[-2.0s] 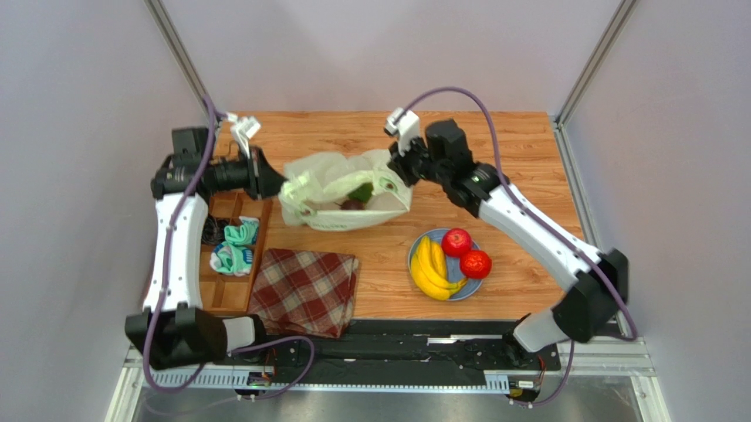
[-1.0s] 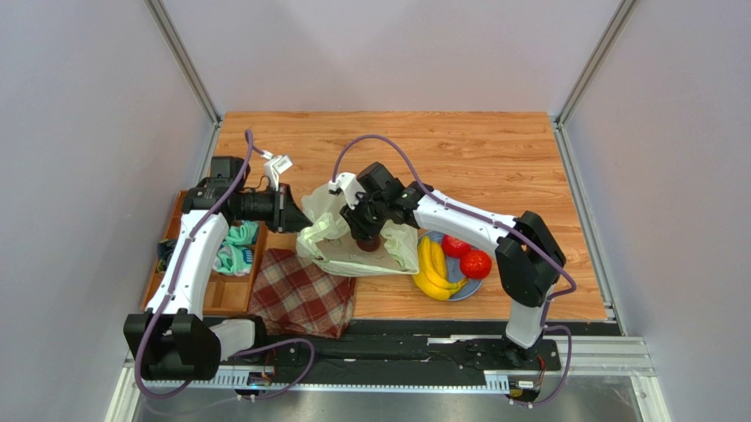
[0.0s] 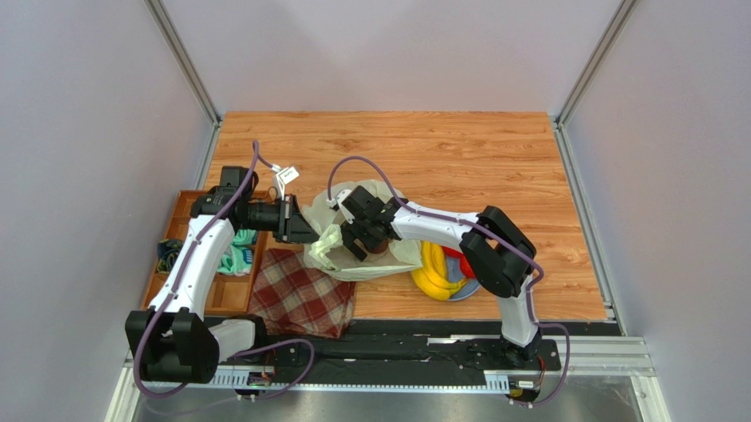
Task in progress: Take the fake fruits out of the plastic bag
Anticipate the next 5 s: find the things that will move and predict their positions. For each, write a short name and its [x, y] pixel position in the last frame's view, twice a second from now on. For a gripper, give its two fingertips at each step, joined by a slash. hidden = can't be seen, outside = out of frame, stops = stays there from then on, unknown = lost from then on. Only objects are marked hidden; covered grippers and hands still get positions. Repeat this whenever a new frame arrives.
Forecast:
pale green plastic bag: [360, 233] [360, 234] [359, 234] [359, 231] [357, 230] [358, 231] [361, 230] [358, 222] [358, 214] stops
dark purple plum: [375, 244] hidden hidden hidden [448, 261] [453, 270] stops
robot's left gripper: [322, 241]/[322, 241] [322, 240]/[322, 240] [322, 223]/[322, 223] [322, 216]/[322, 216] [323, 217]/[323, 217] [325, 216]/[325, 216] [331, 208]/[331, 208] [331, 213]/[331, 213] [336, 216]/[336, 216] stops
robot's right gripper: [359, 253]/[378, 230] [372, 255]/[381, 240] [367, 223]/[375, 204] [452, 248]/[462, 232] [444, 260]/[456, 232] [379, 233]/[380, 209] [372, 243]/[365, 230] [387, 236]/[368, 216] [383, 227]/[360, 206] [375, 220]/[353, 203] [385, 231]/[364, 214]

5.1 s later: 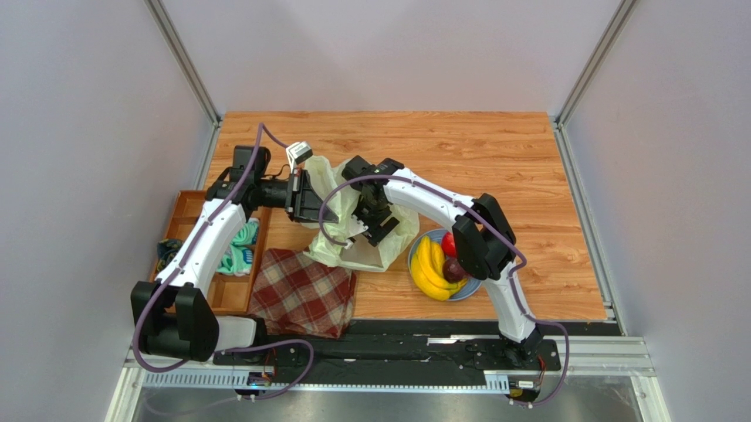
pale green plastic bag: [359, 217] [347, 217] [340, 235] [331, 237] [317, 228] [342, 224] [354, 223] [354, 208] [347, 194] [335, 222] [319, 229]
robot's left gripper: [339, 219]/[339, 219] [335, 219]/[335, 219] [336, 245]/[336, 245] [336, 257]/[336, 257] [329, 248]/[329, 248] [308, 223]/[311, 211] [295, 222]/[310, 211] [307, 236]/[319, 221] [316, 187]/[316, 187] [320, 270]/[320, 270] [318, 285]/[318, 285]
robot's right gripper: [384, 230]/[363, 212] [365, 233]/[356, 205] [360, 256]/[356, 230] [346, 255]/[347, 228] [326, 254]/[333, 231] [366, 262]/[373, 233] [359, 238]/[371, 213] [360, 240]/[372, 218] [358, 231]/[371, 208] [341, 233]/[355, 211] [323, 242]/[340, 221]

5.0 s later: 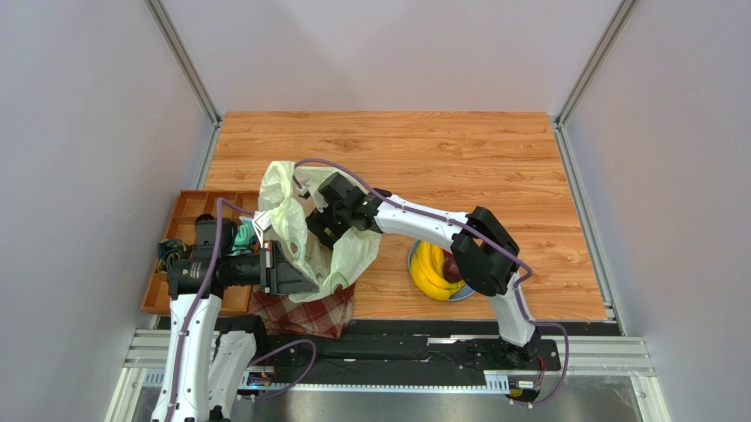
pale green plastic bag: [318, 230] [315, 233] [325, 214] [341, 179] [331, 155] [337, 139] [334, 166] [352, 214] [366, 204] stops
green and yellow mango: hidden hidden hidden hidden [335, 186] [355, 133] [372, 180] [378, 232] [390, 222] [389, 217] [392, 207]
robot's left gripper: [318, 286]/[318, 286] [318, 286]/[318, 286] [318, 256]/[318, 256] [314, 196]/[314, 196] [316, 199]/[316, 199] [294, 220]/[294, 220] [286, 169]/[294, 163] [291, 194]/[299, 181] stops
robot's right gripper: [323, 242]/[341, 221] [327, 249]/[339, 234] [333, 226]/[341, 205] [337, 220]/[344, 200] [314, 184]/[323, 163] [329, 122]/[335, 112] [346, 181]/[350, 175] [361, 241]/[372, 230] [371, 238]/[389, 216] [386, 239]/[399, 219] [384, 207]/[396, 184]

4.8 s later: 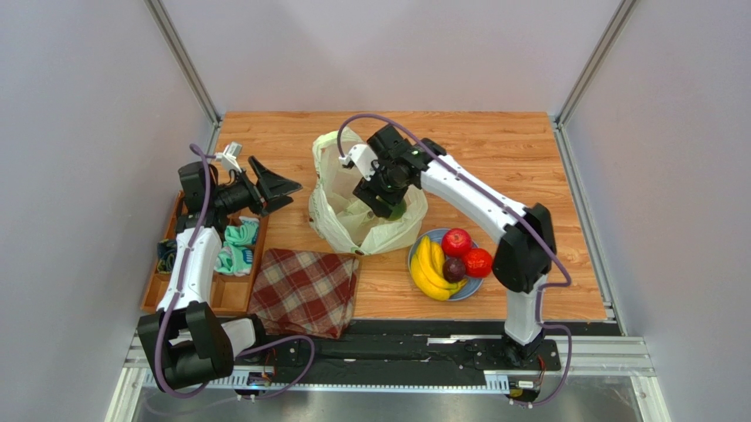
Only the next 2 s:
green and yellow mango: [392, 207] hidden [438, 241] stops
robot's left gripper: [292, 198]/[300, 185] [292, 198]/[300, 185] [292, 199]/[300, 186] [292, 201]/[300, 189] [279, 189]/[294, 180]
robot's right gripper: [378, 214]/[390, 194] [416, 230]/[426, 207] [425, 251]/[435, 228] [420, 242]/[435, 214] [469, 171]/[503, 159]

